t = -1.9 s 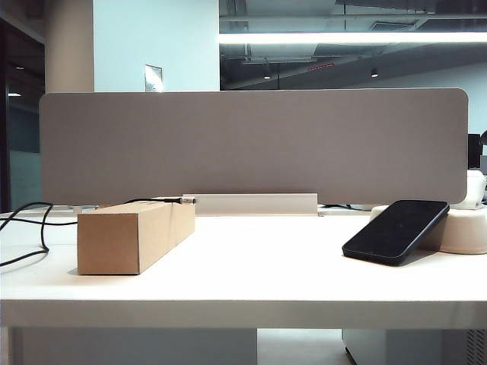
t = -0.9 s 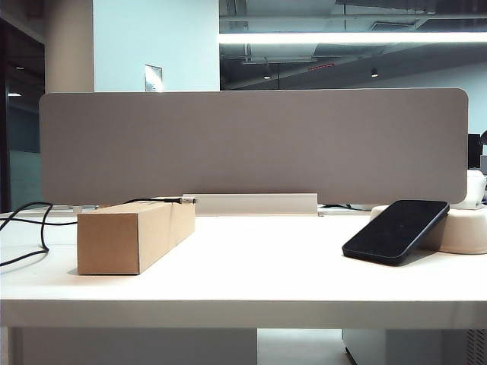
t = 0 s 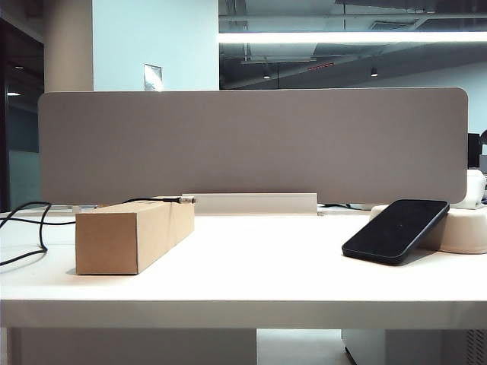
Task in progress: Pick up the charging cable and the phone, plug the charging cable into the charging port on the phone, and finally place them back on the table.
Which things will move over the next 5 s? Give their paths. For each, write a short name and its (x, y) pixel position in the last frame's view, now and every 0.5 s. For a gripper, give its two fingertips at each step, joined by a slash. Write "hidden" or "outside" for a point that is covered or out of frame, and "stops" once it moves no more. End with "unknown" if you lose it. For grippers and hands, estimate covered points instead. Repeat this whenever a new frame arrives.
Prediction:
black smartphone: (396, 232) (396, 232) (396, 232) (396, 232) (396, 232) (396, 232) (396, 232) (396, 232) (392, 229) (383, 219) (378, 178)
robot's left gripper: outside outside outside outside/(1, 43) (59, 66)/(62, 64) (101, 99)/(103, 98) (102, 87)/(107, 85) (102, 88)/(107, 85) (103, 84)/(108, 81) (103, 84)/(108, 81) (125, 88)/(130, 86)
robot's right gripper: outside outside outside outside (439, 183)/(478, 204) (413, 198)/(456, 229) (397, 218)/(450, 262) (382, 217)/(427, 259) (389, 232)/(416, 257) (388, 229)/(390, 232) (378, 191)/(380, 193)

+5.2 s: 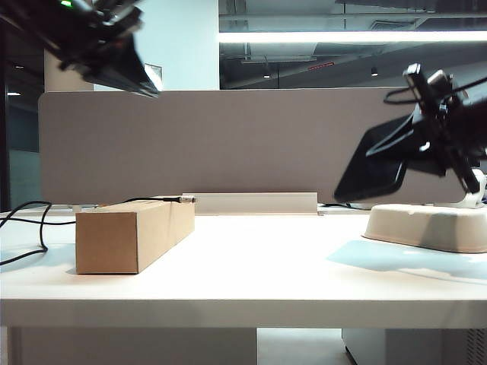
black smartphone: (377, 158) (379, 123) (384, 111) (384, 112) (384, 112) (384, 112) (384, 112) (380, 79) (375, 19) hidden hidden
black charging cable: (61, 224) (61, 224) (61, 224) (61, 224) (61, 224) (62, 224) (62, 217) (77, 201) (102, 193) (108, 183) (107, 188)
robot's left gripper: (151, 93)/(155, 92) (181, 145)/(184, 146) (173, 175)/(177, 183) (177, 194)/(177, 205) (181, 198)/(182, 210) (185, 204)/(186, 212) (186, 206)/(186, 209) (207, 138)/(209, 138) (237, 67)/(238, 63) outside outside
robot's right gripper: (373, 162)/(374, 165) (376, 124)/(377, 127) (380, 117)/(381, 119) (379, 116)/(380, 119) (378, 116)/(380, 118) (379, 116)/(380, 118) (379, 116)/(380, 118) (372, 87)/(373, 89) (371, 33)/(372, 36) outside outside

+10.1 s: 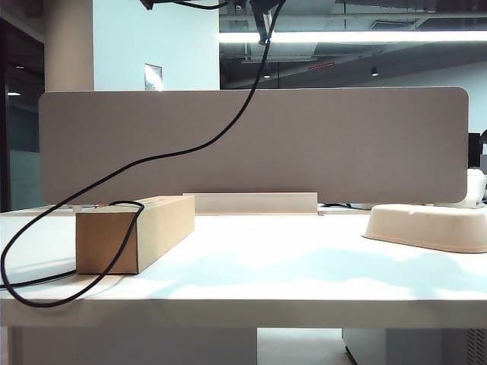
black smartphone: hidden hidden hidden hidden hidden hidden (371, 87) (392, 185) (400, 220) (406, 223) (419, 224)
black charging cable: (113, 192) (112, 191) (116, 191) (120, 191) (110, 193) (123, 208) (146, 228) (153, 238) (160, 237) (168, 235) (174, 238)
beige paper tray: (429, 227) (429, 227) (429, 227) (429, 227) (429, 227) (429, 227) (429, 227) (430, 227) (433, 227) (438, 227) (444, 227)
robot's left gripper: outside outside outside outside outside (286, 11)/outside (221, 32)/(221, 26) (188, 28)/(189, 24) (174, 10)/(175, 6) stops
robot's right gripper: outside outside outside outside outside outside (379, 81)/(380, 84) (393, 186)/(395, 188) (416, 220)/(418, 222) (415, 217)/(418, 219) (434, 223)/(445, 233)

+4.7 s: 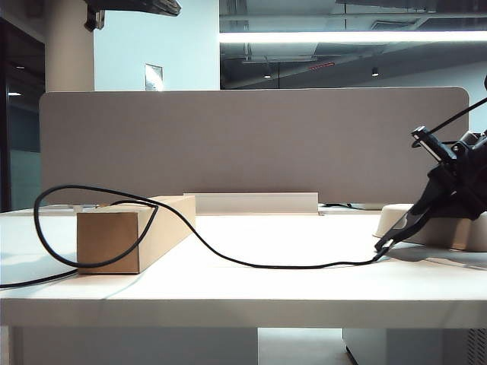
black smartphone: (409, 223) (427, 224) (447, 227) (460, 228) stops
black charging cable: (171, 235) (176, 240) (186, 246) (195, 246) stops
beige paper tray: (441, 227) (447, 227) (464, 228) (477, 229) stops
robot's left gripper: (174, 10)/(175, 6) (173, 10)/(174, 6) (170, 3)/outside outside outside outside outside outside outside outside outside
robot's right gripper: (424, 220)/(427, 222) (432, 225)/(463, 251) (460, 230)/outside (462, 216)/outside outside outside outside outside outside outside outside

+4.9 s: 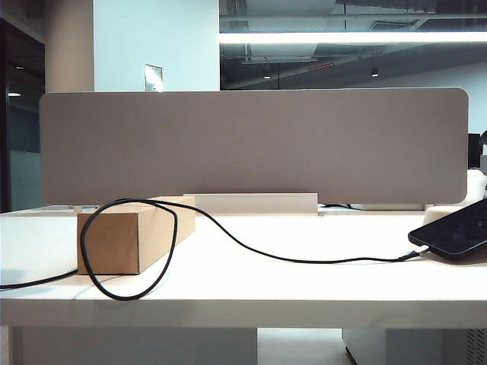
robot's left gripper: outside outside outside outside outside outside (148, 10)/(149, 9) (123, 24)/(125, 24) (5, 36)/(8, 37) outside outside

